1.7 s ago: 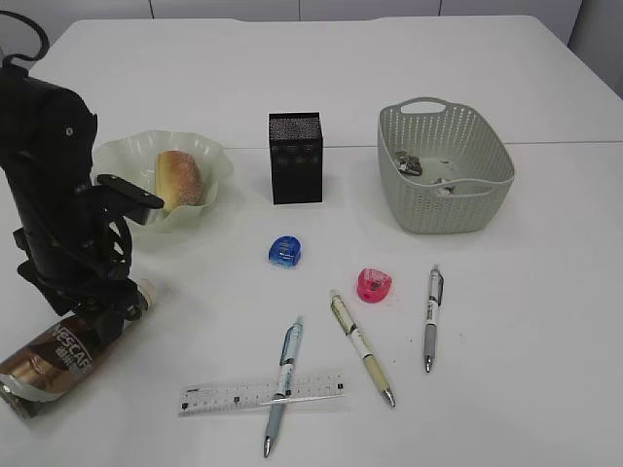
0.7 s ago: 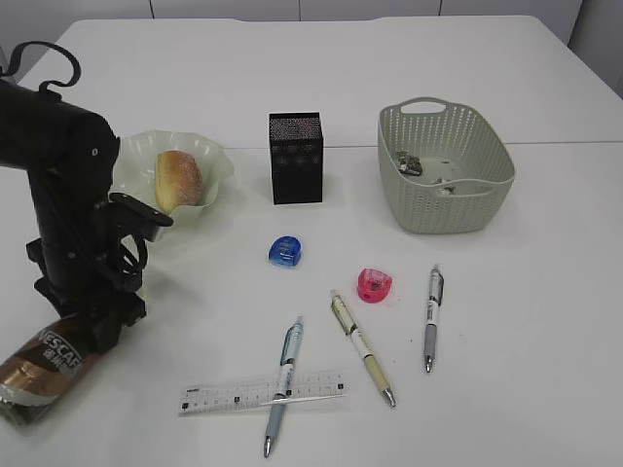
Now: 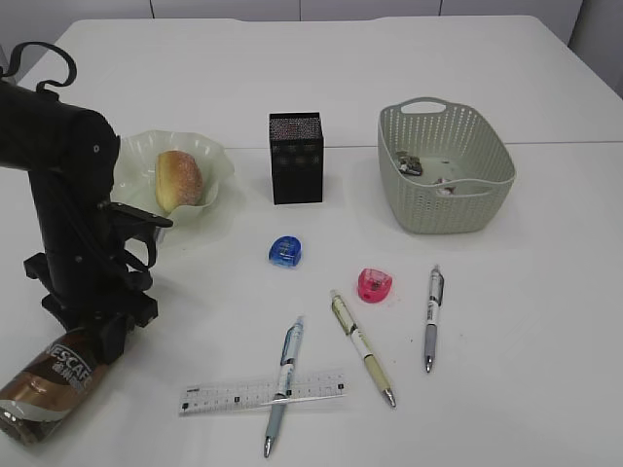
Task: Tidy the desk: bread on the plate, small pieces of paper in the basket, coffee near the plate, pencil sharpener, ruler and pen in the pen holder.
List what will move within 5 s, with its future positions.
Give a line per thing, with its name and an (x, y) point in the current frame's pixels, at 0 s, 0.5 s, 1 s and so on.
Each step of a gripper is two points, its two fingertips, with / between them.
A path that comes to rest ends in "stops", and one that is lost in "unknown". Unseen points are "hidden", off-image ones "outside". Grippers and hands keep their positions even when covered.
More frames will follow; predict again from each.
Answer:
brown Nescafe coffee bottle: (65, 377) (64, 322) (69, 266) (84, 208) (99, 192) (114, 228) (124, 242) stops
robot's left gripper: (83, 350)/(104, 360) (85, 309)/(106, 317) (72, 231)/(96, 238) (66, 171)/(92, 178) (93, 153)/(117, 158) (105, 205)/(128, 211) (121, 217)/(143, 223) (120, 216)/(145, 222) (104, 214)/(155, 227) (67, 158)/(125, 170) (16, 164)/(72, 170)

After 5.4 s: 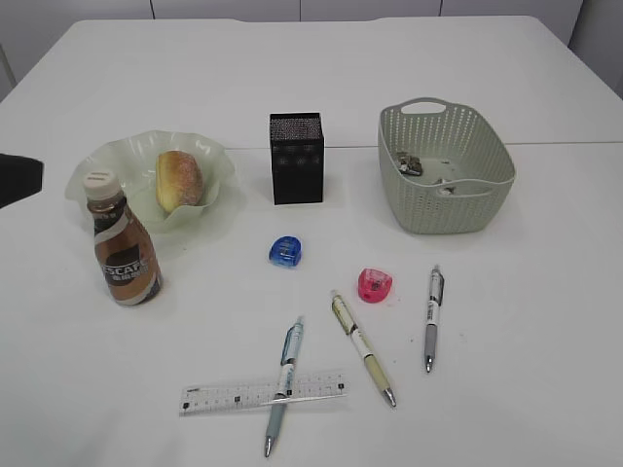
robot's left gripper: outside/(27, 172) outside outside stops
robot's right gripper: outside outside (559, 164)/(618, 183) (500, 203)/(555, 216) (381, 177)/(433, 183) (362, 218)/(407, 221) (355, 271)/(397, 273) (360, 266)/(402, 271) (361, 276)/(402, 283) (357, 282)/(397, 290) (358, 275)/(397, 286)

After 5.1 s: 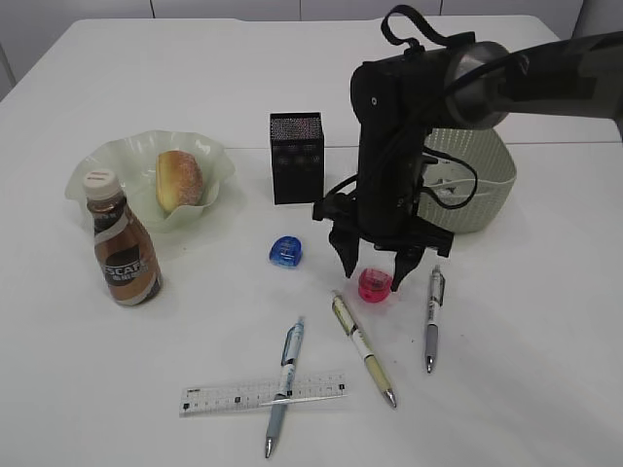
pink pencil sharpener: (375, 285) (375, 285) (375, 285) (375, 285) (375, 285) (376, 285) (377, 286) (377, 286) (373, 271) (345, 247) (325, 201)
robot's right gripper: (354, 274)/(393, 285) (347, 273)/(384, 286) (357, 271)/(395, 283) (360, 275)/(398, 287) (361, 275)/(398, 286) (363, 280)/(400, 291) (362, 287)/(399, 298) (366, 290)/(392, 298) (361, 278)/(387, 282) (330, 252)/(355, 252) (317, 228)/(342, 227)

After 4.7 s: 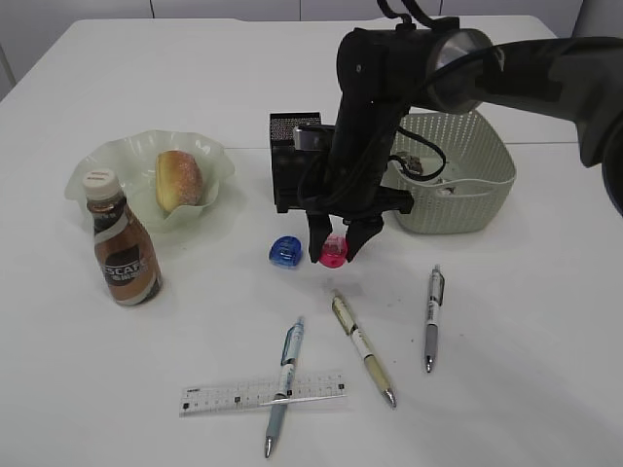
pink pencil sharpener: (334, 251) (320, 173) (309, 103) (300, 91) hidden hidden hidden hidden hidden hidden hidden
robot's left gripper: outside outside outside outside outside outside outside outside outside outside/(10, 239) (141, 160)/(185, 171)
robot's right gripper: (320, 255)/(345, 254) (306, 177)/(330, 177) (297, 87)/(322, 88) (292, 85)/(315, 85) (283, 100)/(305, 100) (285, 115)/(308, 115) (283, 109)/(309, 110) (281, 109)/(311, 110) (311, 107)/(345, 108) (307, 53)/(344, 58) (367, 58)/(404, 63)

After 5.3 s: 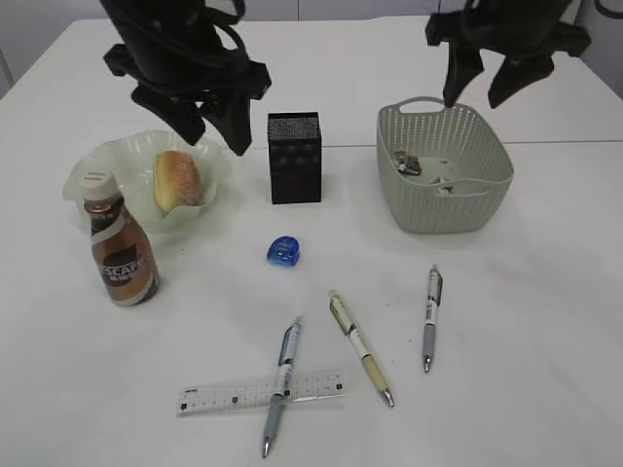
blue pencil sharpener: (285, 251) (285, 251) (285, 251) (285, 251) (285, 251) (285, 251) (285, 251) (285, 251) (288, 251) (288, 206) (287, 147)
robot's left gripper: (202, 139)/(242, 147) (244, 208)/(284, 217) (247, 252)/(286, 262) (269, 236)/(310, 246) (266, 238)/(306, 249) (268, 246)/(305, 256) (271, 249)/(306, 258) (271, 255)/(306, 265) (278, 256)/(301, 262) (294, 224)/(318, 227) (286, 179)/(311, 184)
robot's right gripper: (450, 103)/(487, 104) (461, 156)/(498, 154) stops

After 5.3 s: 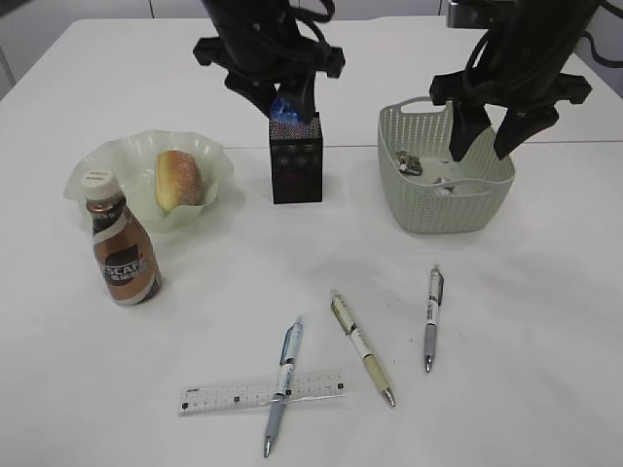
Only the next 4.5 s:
blue pencil sharpener: (287, 110) hidden hidden hidden hidden hidden hidden hidden hidden (311, 25)
robot's left gripper: (279, 113)/(307, 116) outside outside outside outside outside outside outside (307, 6)/(332, 12) (304, 40)/(328, 45)

